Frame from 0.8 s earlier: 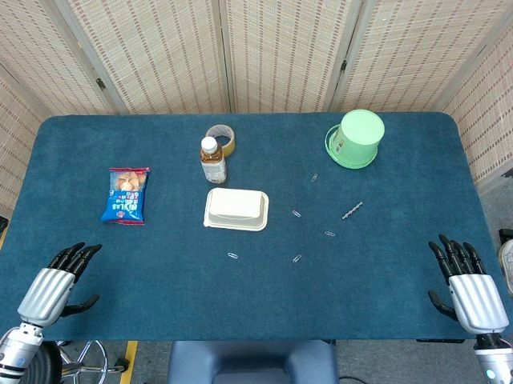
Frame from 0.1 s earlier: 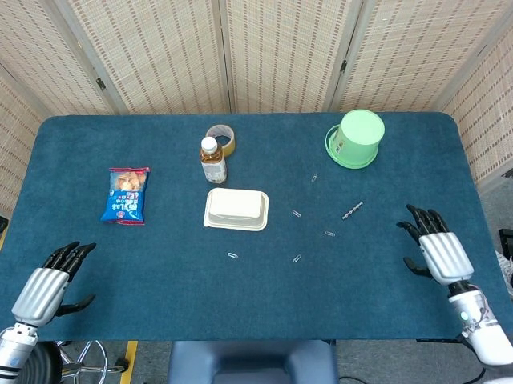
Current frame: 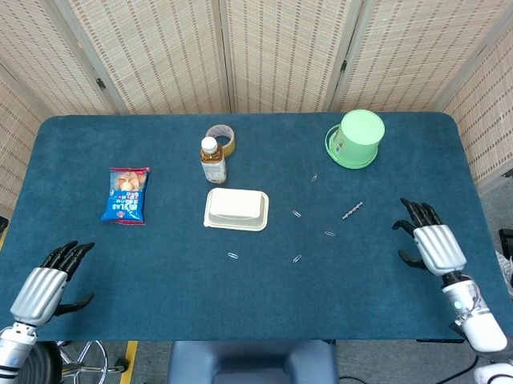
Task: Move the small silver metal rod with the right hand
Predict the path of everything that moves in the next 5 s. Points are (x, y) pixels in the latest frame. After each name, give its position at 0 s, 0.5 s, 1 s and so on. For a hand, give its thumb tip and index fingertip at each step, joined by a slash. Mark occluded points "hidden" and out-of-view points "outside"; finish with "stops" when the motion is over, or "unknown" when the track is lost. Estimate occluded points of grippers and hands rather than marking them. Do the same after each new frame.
small silver metal rod: (353, 210) (353, 210) (353, 210) (353, 210) hidden hidden hidden hidden (336, 214) (331, 223) (326, 231)
right robot hand: (399, 250)/(393, 228) (380, 230)/(374, 214) (362, 223)/(356, 212) (353, 221)/(348, 214) (348, 220)/(343, 214) (343, 218)/(340, 213) (343, 218)/(340, 213) (342, 216)/(340, 212) (334, 220)/(332, 216) (326, 230)/(325, 226) (322, 237)/(322, 233)

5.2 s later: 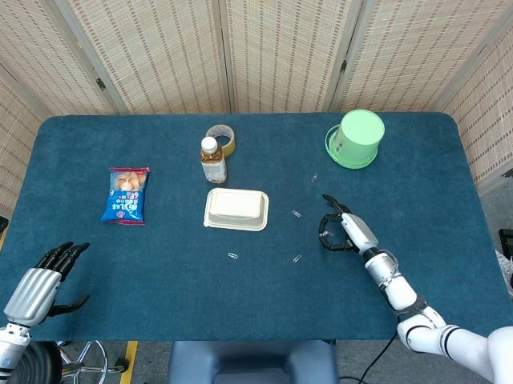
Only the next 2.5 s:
small silver metal rod: (325, 233) (333, 225) (362, 229) (378, 232) (361, 231) (361, 232)
silver paper clip: (329, 234) (339, 224) hidden hidden (374, 233) (374, 235)
right robot hand: (321, 238)/(321, 234) (328, 232)/(328, 228) (356, 237)/(356, 232) (370, 240)/(370, 235) (374, 236)/(363, 202) (397, 254)/(386, 215)

